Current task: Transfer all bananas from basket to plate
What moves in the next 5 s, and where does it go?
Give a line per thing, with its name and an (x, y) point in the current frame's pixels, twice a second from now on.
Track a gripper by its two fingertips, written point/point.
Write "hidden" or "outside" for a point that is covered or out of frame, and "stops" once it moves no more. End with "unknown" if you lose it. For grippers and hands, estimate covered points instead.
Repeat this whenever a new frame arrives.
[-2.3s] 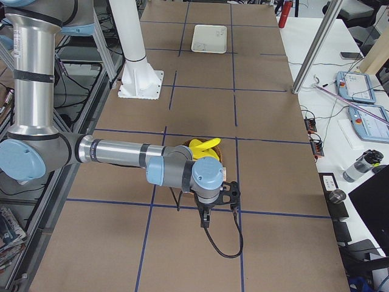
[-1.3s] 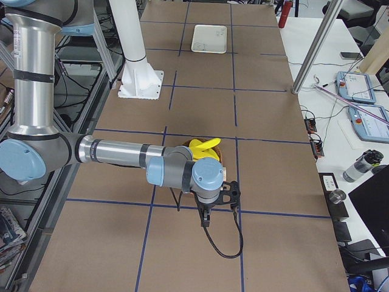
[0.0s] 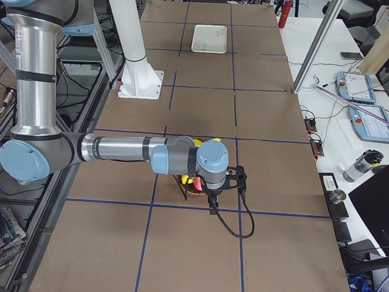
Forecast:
long yellow banana: (201, 174) (201, 174) (201, 174) (201, 174) (201, 174) (201, 174) (201, 175) (201, 175) (201, 176) (195, 171) (198, 164)
robot's right gripper: (212, 185)/(213, 208) (212, 171)/(214, 191) (205, 166)/(204, 186) (198, 162)/(198, 181) (195, 164)/(195, 183) (195, 166)/(195, 184) (194, 168)/(193, 185) (193, 168)/(193, 184) (193, 172)/(193, 180) (189, 169)/(189, 177) (183, 162)/(182, 170)

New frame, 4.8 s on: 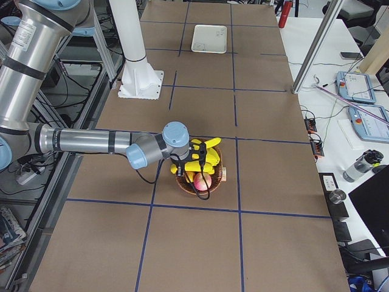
long yellow banana: (191, 167) (209, 159) (226, 143) (237, 107) (227, 84) (217, 61) (213, 55) (209, 50) (208, 48) stops
robot's left gripper: outside outside outside outside outside/(221, 3) (229, 13)/(230, 14) (230, 28)/(233, 27) (225, 38)/(230, 34) (211, 47)/(214, 41) (208, 49)/(211, 43) (208, 50)/(210, 45)
robot's right gripper: (183, 163)/(182, 171) (187, 168)/(187, 177) (215, 143)/(216, 152) (228, 95)/(230, 102) (217, 69)/(219, 76) (208, 57)/(209, 64) (204, 51)/(204, 57) (200, 48)/(201, 54) stops

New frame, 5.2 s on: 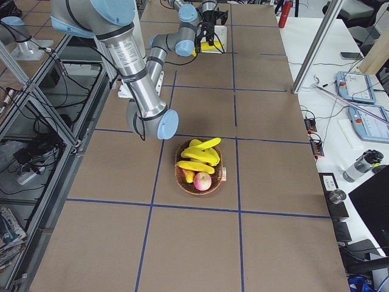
long yellow banana: (207, 46) (211, 45) (215, 43) (220, 42) (217, 36) (213, 29) stops
robot's left gripper: (208, 51)/(210, 46) (208, 51)/(209, 49) (210, 51)/(211, 49) (220, 46)/(222, 46) (220, 37)/(221, 38) (212, 32)/(214, 35) (212, 29)/(214, 32) (211, 29)/(213, 32) (210, 27)/(213, 33) (213, 23)/(216, 30) (215, 21)/(218, 27)
robot's right gripper: (199, 45)/(200, 52) (199, 42)/(200, 52) (197, 36)/(199, 51) (199, 39)/(200, 54) (207, 49)/(207, 64) (209, 54)/(209, 70) (209, 57)/(209, 72) (209, 57)/(209, 72) (209, 56)/(209, 71) (211, 61)/(210, 76) (211, 88)/(210, 103)

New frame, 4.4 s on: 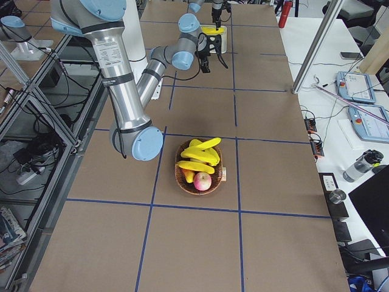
curved yellow banana: (205, 145) (205, 145) (205, 145) (205, 145) (205, 145) (205, 144) (205, 143) (205, 142) (210, 129) (216, 115) (217, 99)
robot's left gripper: (212, 24)/(215, 31) (215, 21)/(218, 27) (216, 22)/(219, 27) (216, 22)/(220, 28) (216, 22)/(220, 28) (216, 22)/(220, 28) (216, 22)/(220, 28) (216, 22)/(220, 28) (216, 22)/(220, 28) (219, 24)/(222, 29) (220, 33)/(224, 37)
robot's right gripper: (210, 58)/(209, 73) (211, 81)/(210, 96) (207, 107)/(209, 121) (205, 122)/(208, 137) (204, 132)/(207, 146) (203, 137)/(206, 152) (203, 140)/(205, 152) (202, 140)/(204, 149) (203, 138)/(205, 144) (211, 123)/(212, 129) (216, 96)/(217, 102)

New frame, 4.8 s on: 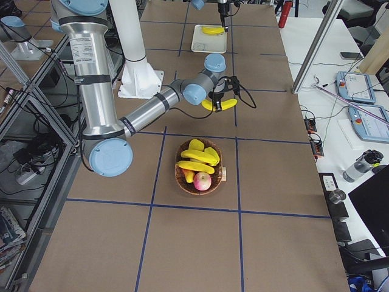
curved yellow banana: (219, 106) (214, 88) (209, 71) (205, 60) (203, 57) (201, 55) (201, 54) (200, 54) (200, 54) (202, 52) (206, 50)
robot's left gripper: (221, 29)/(223, 34) (220, 38)/(224, 40) (217, 46)/(222, 45) (212, 48)/(216, 45) (205, 55)/(209, 50) (204, 57)/(208, 53) (204, 58)/(208, 55) (205, 59)/(207, 57) (205, 59)/(207, 56) (206, 59)/(208, 57) (211, 54)/(213, 52)
robot's right gripper: (216, 106)/(217, 112) (213, 84)/(213, 89) (204, 66)/(205, 70) (200, 59)/(201, 63) (199, 57)/(200, 61) (199, 55)/(199, 60) (197, 55)/(198, 60) (197, 55)/(198, 59) (196, 51)/(197, 60) (194, 46)/(196, 58) (193, 48)/(195, 60)

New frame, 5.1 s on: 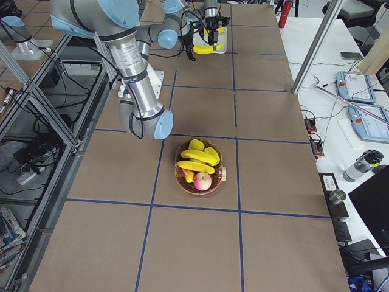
curved yellow banana: (207, 49) (208, 42) (208, 34) (209, 28) (210, 31) (211, 33) stops
robot's left gripper: (212, 51)/(214, 50) (212, 34)/(214, 34) (212, 31)/(213, 31) (210, 32)/(211, 32) (212, 34)/(213, 34) (212, 33)/(214, 33) (213, 30)/(215, 29) (219, 25)/(222, 23) (230, 26)/(234, 24) (230, 33)/(235, 31) (228, 39)/(233, 37)
robot's right gripper: (194, 50)/(195, 62) (198, 57)/(200, 69) (200, 61)/(202, 72) (200, 62)/(202, 74) (200, 62)/(202, 74) (200, 62)/(202, 74) (201, 64)/(202, 76) (204, 77)/(206, 88) (203, 95)/(205, 108) (198, 122)/(197, 135) (198, 136)/(194, 149)

